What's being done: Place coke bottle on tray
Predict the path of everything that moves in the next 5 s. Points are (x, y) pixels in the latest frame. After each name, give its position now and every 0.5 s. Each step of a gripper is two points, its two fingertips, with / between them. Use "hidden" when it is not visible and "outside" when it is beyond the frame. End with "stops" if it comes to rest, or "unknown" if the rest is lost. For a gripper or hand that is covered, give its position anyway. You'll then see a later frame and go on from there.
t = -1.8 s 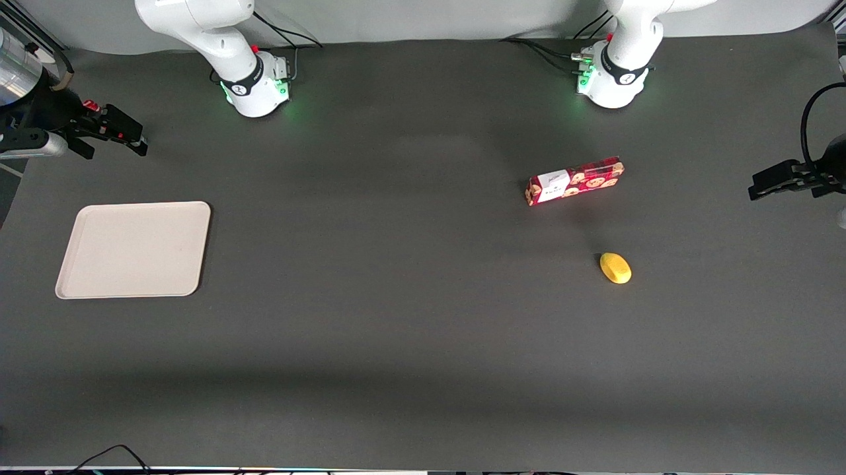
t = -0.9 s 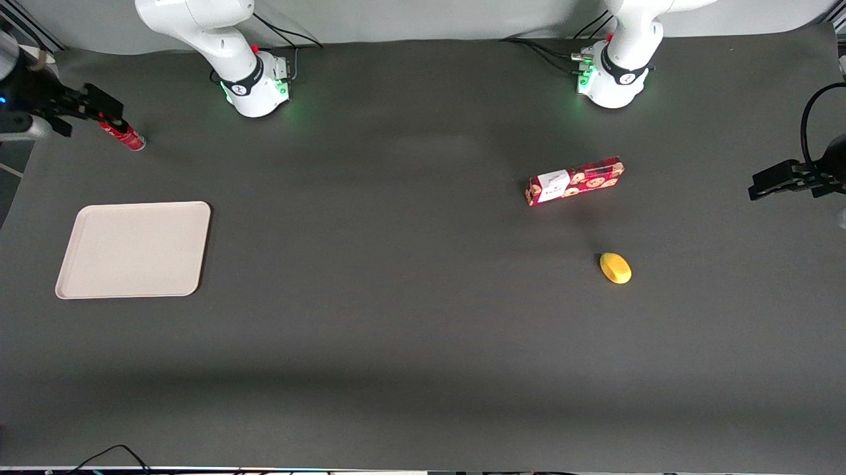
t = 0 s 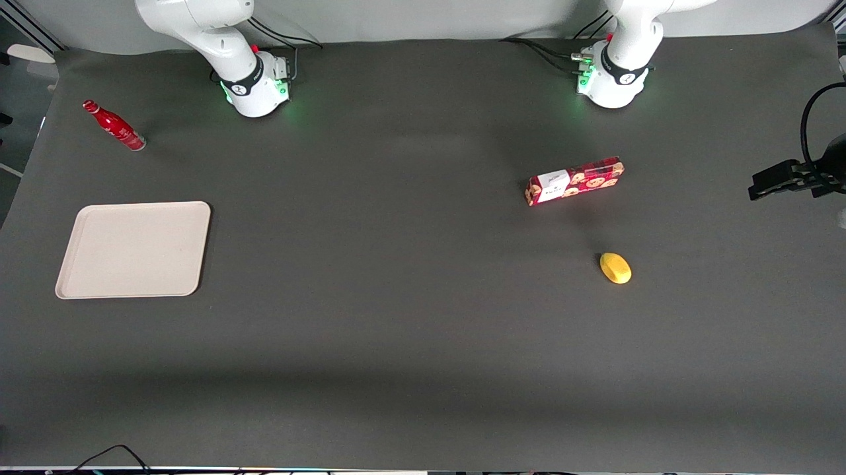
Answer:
gripper: outside/(9, 64) (35, 100)/(66, 92) (63, 105)/(89, 97) (69, 107)/(94, 99) (75, 110)/(98, 102) (84, 110)/(101, 104) (90, 111)/(100, 107) (80, 112)/(102, 103) (84, 117)/(102, 109) (90, 118)/(101, 113) (91, 117)/(99, 114)

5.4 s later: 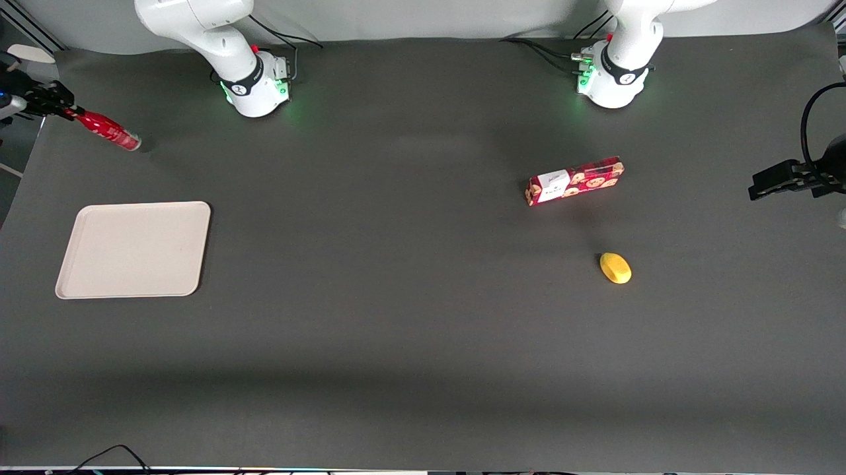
red coke bottle: (106, 129) (50, 126) (11, 153) (11, 200) (44, 225) (68, 221) stops
gripper: (75, 119)/(84, 115) (13, 112)/(26, 107) outside outside (15, 228)/(30, 223) (38, 218)/(51, 214) (35, 212)/(48, 208) (38, 216)/(58, 210) (8, 224)/(45, 211) outside/(32, 199) (62, 178)/(111, 177)

